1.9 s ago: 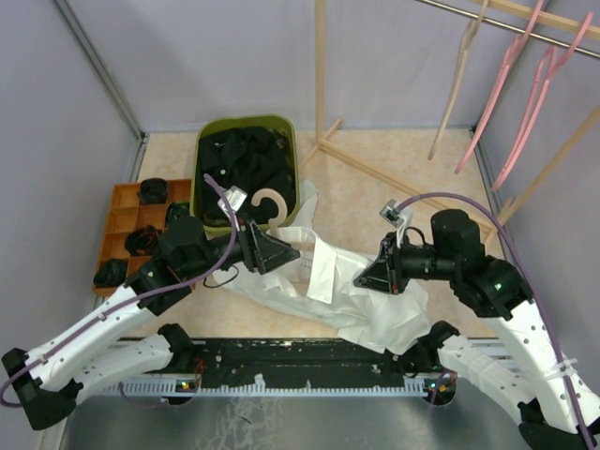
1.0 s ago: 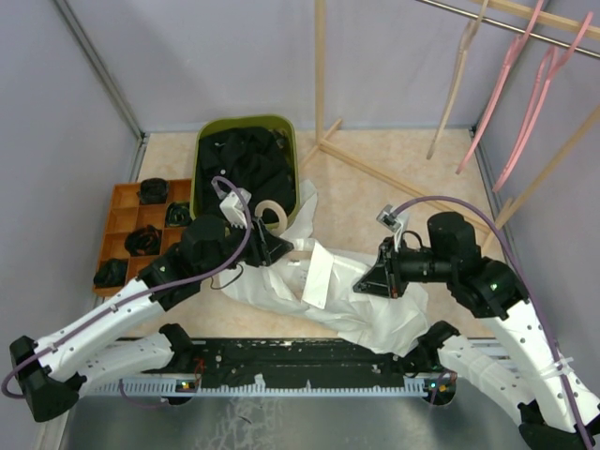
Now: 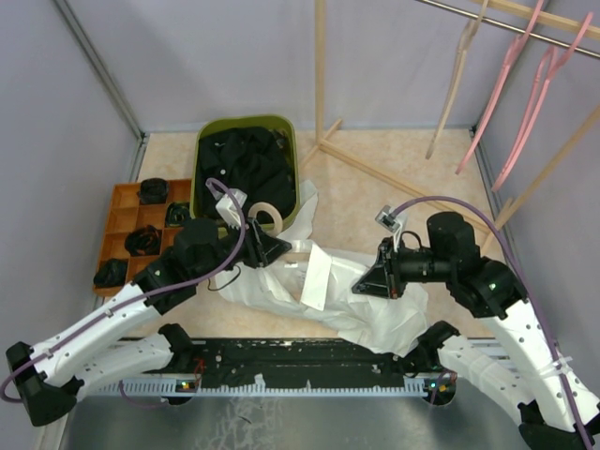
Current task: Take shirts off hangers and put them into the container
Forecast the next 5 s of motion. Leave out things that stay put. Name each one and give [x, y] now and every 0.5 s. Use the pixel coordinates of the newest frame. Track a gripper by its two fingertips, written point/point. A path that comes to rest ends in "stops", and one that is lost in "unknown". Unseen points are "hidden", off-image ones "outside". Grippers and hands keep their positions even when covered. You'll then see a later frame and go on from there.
white shirt: [332, 289] [330, 289] [328, 290] [325, 291] [322, 292] [318, 292] [314, 292] [312, 293] [309, 293] stops
beige hanger: [288, 261] [286, 261] [285, 261] [281, 261] [277, 262] [274, 262] [271, 262] stops
robot's left gripper: [282, 243]/[290, 244] [281, 242]/[284, 243] [280, 243]/[283, 244] [273, 242]/[277, 243] [266, 243]/[270, 244] [262, 244]/[266, 244] [253, 244]/[258, 244] stops
robot's right gripper: [353, 288]/[354, 287] [352, 286]/[353, 285] [348, 286]/[355, 278] [351, 278]/[359, 271] [350, 274]/[365, 262] [363, 258]/[365, 257] [374, 247]/[376, 247] [363, 250]/[380, 246] [356, 264]/[358, 264] [377, 247]/[378, 247] [365, 255]/[383, 253]

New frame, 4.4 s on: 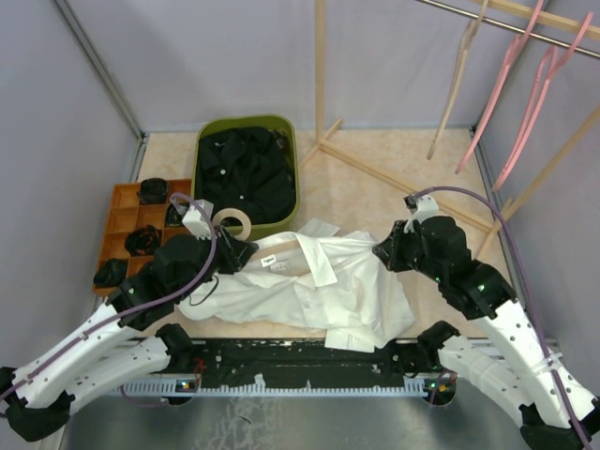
robot's left gripper: [251, 244]/[255, 244] [253, 245]/[258, 246] [259, 246]/[263, 247] [267, 248]/[271, 248] [268, 247]/[272, 248] [266, 246]/[270, 247] stops
robot's right gripper: [375, 248]/[376, 248] [366, 257]/[380, 256] [338, 249]/[359, 239] [329, 251]/[344, 243] [348, 240]/[349, 240] [361, 240]/[362, 240] [369, 247]/[370, 247] [374, 259]/[376, 259] [358, 253]/[359, 253] [356, 246]/[366, 245] [309, 260]/[332, 244]

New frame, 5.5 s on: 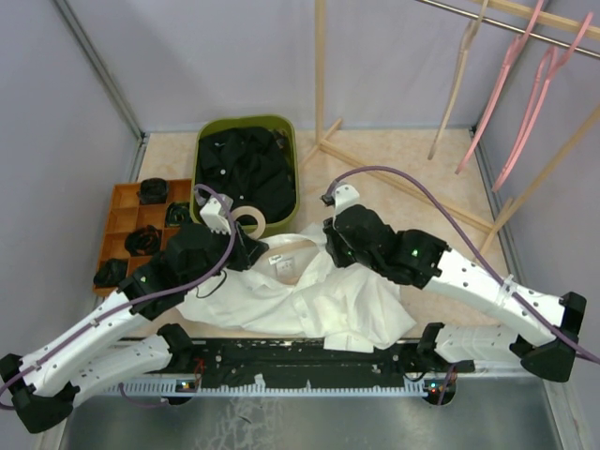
white shirt: [303, 294] [302, 296] [300, 300] [292, 303] [287, 304] [287, 302] [286, 302] [285, 303] [284, 304] [282, 306] [279, 308]
beige hanger: [275, 260] [274, 262] [272, 265] [269, 267] [267, 267] [268, 263] [268, 264] [266, 267] [264, 270] [261, 272] [257, 273]
robot's left gripper: [264, 245]/[267, 245] [266, 244]/[269, 244] [267, 247]/[270, 248] [264, 249]/[266, 249] [266, 246]/[267, 247] [267, 241]/[268, 241] [267, 242]/[268, 242] [271, 249]/[272, 250] [274, 252]/[274, 253] [262, 253]/[263, 254] [253, 253]/[254, 254]
robot's right gripper: [328, 247]/[330, 246] [348, 235]/[349, 235] [351, 242]/[351, 242] [344, 254]/[344, 254] [348, 248]/[349, 248] [326, 251]/[350, 237] [349, 237]/[350, 237] [353, 231]/[355, 231] [349, 228]/[354, 228] [342, 242]/[346, 241] [336, 249]/[338, 249]

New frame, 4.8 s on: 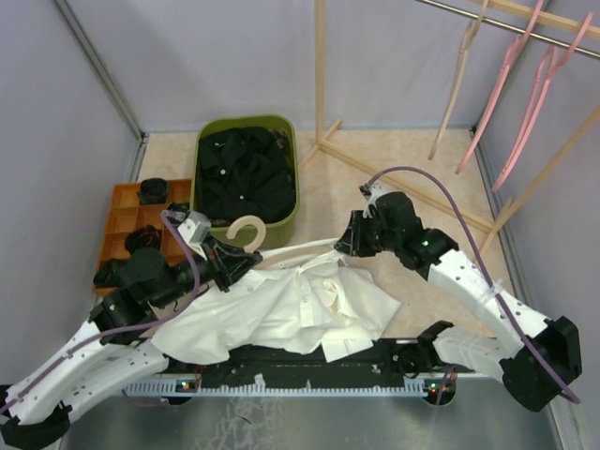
beige hanger: [259, 273] [254, 273] [253, 272] [254, 268] [256, 255] [259, 256] [265, 264] [267, 265] [273, 255] [291, 248] [314, 237]
robot's left gripper: [259, 252]/[260, 253] [250, 251]/[251, 252] [251, 251]/[252, 251] [250, 248]/[251, 248] [245, 237]/[246, 237] [264, 241]/[265, 242] [264, 251]/[264, 252] [257, 252]/[258, 253] [241, 232]/[258, 250] [238, 236]/[242, 238] [218, 239]/[218, 239]
robot's right gripper: [337, 247]/[342, 246] [339, 247]/[340, 247] [338, 252]/[339, 252] [335, 256]/[338, 255] [338, 260]/[353, 256] [351, 243]/[376, 224] [345, 267]/[358, 244] [346, 274]/[347, 272] [351, 277]/[351, 276] [367, 275]/[368, 274] [397, 279]/[398, 278]

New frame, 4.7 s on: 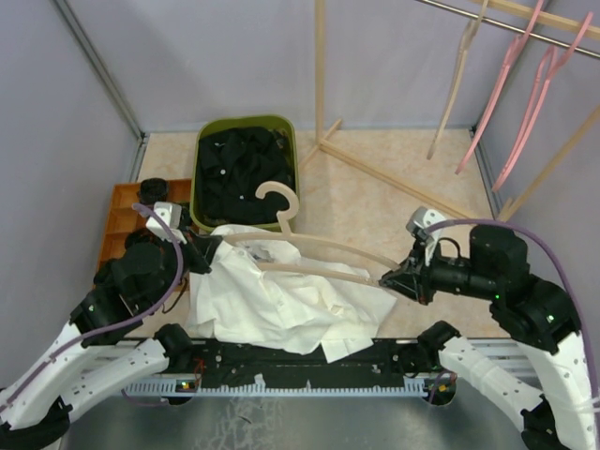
beige hanger: [300, 245] [327, 231] [367, 175] [358, 151] [369, 131] [371, 106] [386, 99] [408, 77] [419, 51] [413, 31] [412, 25]
robot's left gripper: [221, 236]/[221, 236] [218, 241]/[218, 241] [263, 255]/[270, 258] [267, 255]/[291, 270] [258, 252]/[284, 264] [251, 253]/[278, 263] stops
robot's right gripper: [380, 278]/[381, 276] [414, 280]/[415, 278] [428, 248]/[429, 246] [399, 215]/[401, 214] [397, 196]/[399, 196] [379, 183]/[381, 183] [382, 178]/[384, 178] [394, 159]/[396, 160] [382, 138]/[384, 139] [386, 114]/[388, 115] [379, 120]/[385, 122]

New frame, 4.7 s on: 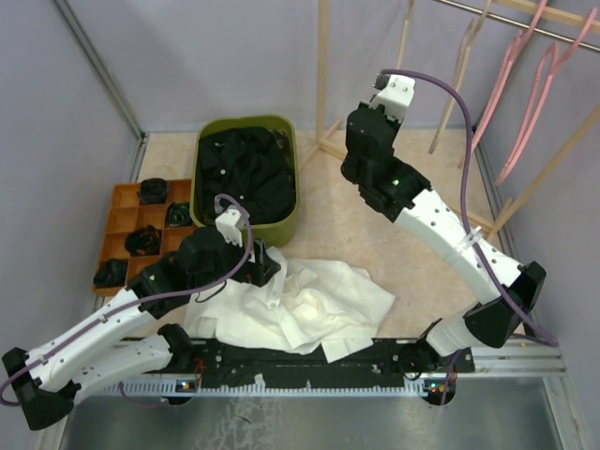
beige hanger: [407, 23] [417, 26] [426, 28] [426, 35] [435, 30] [436, 33] [434, 39] [429, 43] [429, 35] [424, 28] [419, 32]
robot's right gripper: [383, 113]/[385, 113] [382, 123]/[385, 124] [392, 114]/[394, 116] [392, 125]/[395, 127] [392, 112]/[394, 113] [388, 119]/[391, 121] [384, 121]/[391, 124] [389, 125]/[391, 126] [391, 112]/[393, 113] [382, 120]/[385, 121] [379, 120]/[387, 124]

